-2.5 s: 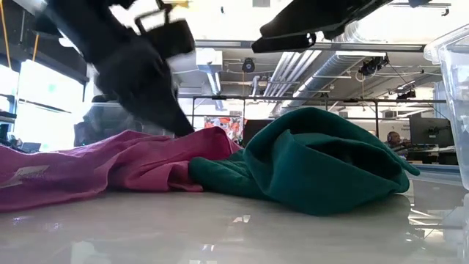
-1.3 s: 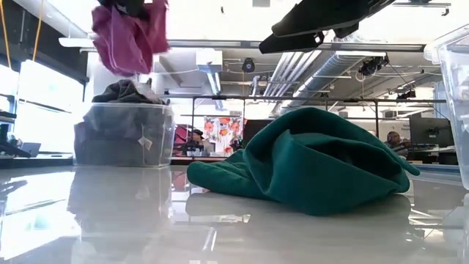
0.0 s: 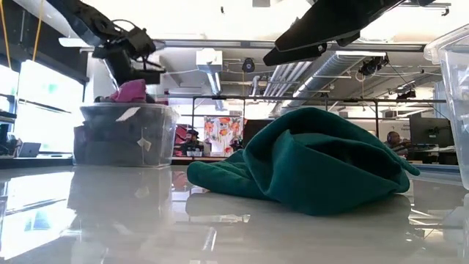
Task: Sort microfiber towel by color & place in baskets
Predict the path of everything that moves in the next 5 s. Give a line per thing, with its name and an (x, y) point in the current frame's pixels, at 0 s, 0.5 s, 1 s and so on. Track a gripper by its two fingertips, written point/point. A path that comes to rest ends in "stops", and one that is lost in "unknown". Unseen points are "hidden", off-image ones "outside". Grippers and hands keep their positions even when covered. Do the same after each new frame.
pink microfiber towel: (133, 95) (137, 109) (138, 97) (138, 97) (138, 97) (138, 97) (138, 97) (138, 97) hidden (138, 97) (138, 98)
green microfiber towel: (309, 163) (309, 163) (309, 163) (309, 163) (309, 163) (310, 163) (292, 162) (274, 155) (261, 108) (193, 11) (133, 72)
robot's left gripper: (144, 115)/(144, 115) (144, 137)/(145, 138) (145, 103)/(149, 107) (168, 60)/(172, 59) (223, 74)/(223, 70) (268, 131)/(264, 123) (239, 185)/(232, 191) (215, 171)/(215, 172) (236, 60)/(236, 60) outside (137, 46)/(137, 46)
robot's right gripper: (277, 47)/(266, 62) (277, 47)/(266, 62) (277, 47)/(266, 62) (273, 51)/(264, 64) (305, 60)/(301, 64) (316, 55)/(315, 57) (313, 64)/(313, 64) (314, 65)/(315, 66) (320, 90)/(321, 89) (318, 88)/(320, 88) (315, 84)/(316, 84)

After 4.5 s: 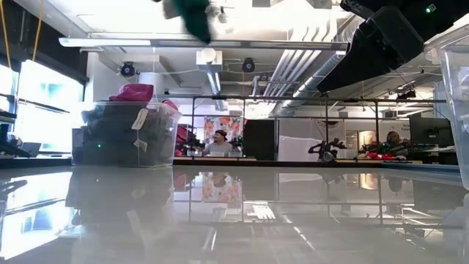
pink microfiber towel: (138, 97) (138, 98) (141, 103) (143, 106) (141, 103) stops
green microfiber towel: (193, 11) (133, 72) (144, 101) (149, 105) (157, 100) (160, 97) stops
robot's left gripper: outside (137, 46)/(137, 46) (149, 110)/(149, 110) (153, 122)/(156, 122) (148, 94)/(154, 94) (153, 60)/(157, 57) (157, 73)/(160, 71) (156, 77)/(160, 74) (157, 76)/(160, 73) (161, 67)/(164, 62) (154, 53)/(154, 46)
robot's right gripper: (318, 88)/(320, 88) (315, 84)/(316, 84) (315, 84)/(316, 84) (315, 83)/(316, 84) (314, 78)/(315, 79) (311, 16)/(306, 25) (346, 3)/(341, 16) outside/(381, 9) (401, 12)/(384, 28) (391, 26)/(376, 39) (394, 45)/(379, 58)

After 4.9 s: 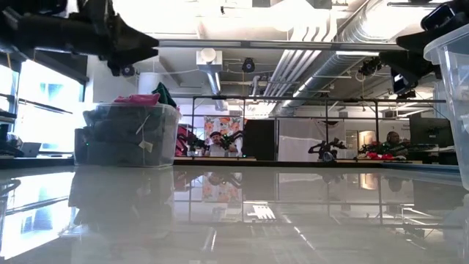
robot's left gripper: (159, 51)/(160, 44) (136, 53)/(135, 44) (127, 50)/(122, 44) (111, 55)/(111, 55) (108, 65)/(108, 64) (109, 65)/(108, 65) (109, 66)/(109, 65) (109, 66)/(109, 66) (110, 66)/(109, 66) (110, 71)/(109, 71) (112, 76)/(112, 76)
robot's right gripper: (396, 44)/(381, 56) (388, 49)/(376, 61) (389, 49)/(376, 61) (389, 49)/(376, 61) (389, 49)/(376, 61) (382, 50)/(372, 64) (369, 69)/(369, 70) (372, 56)/(372, 56) (384, 42)/(384, 42) (389, 54)/(389, 54) (388, 56)/(388, 56)

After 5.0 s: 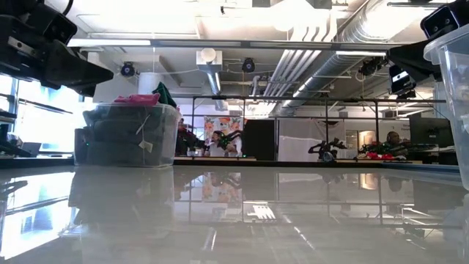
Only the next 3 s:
robot's left gripper: (112, 76)/(112, 76) (109, 63)/(109, 63) (108, 45)/(107, 44) stops

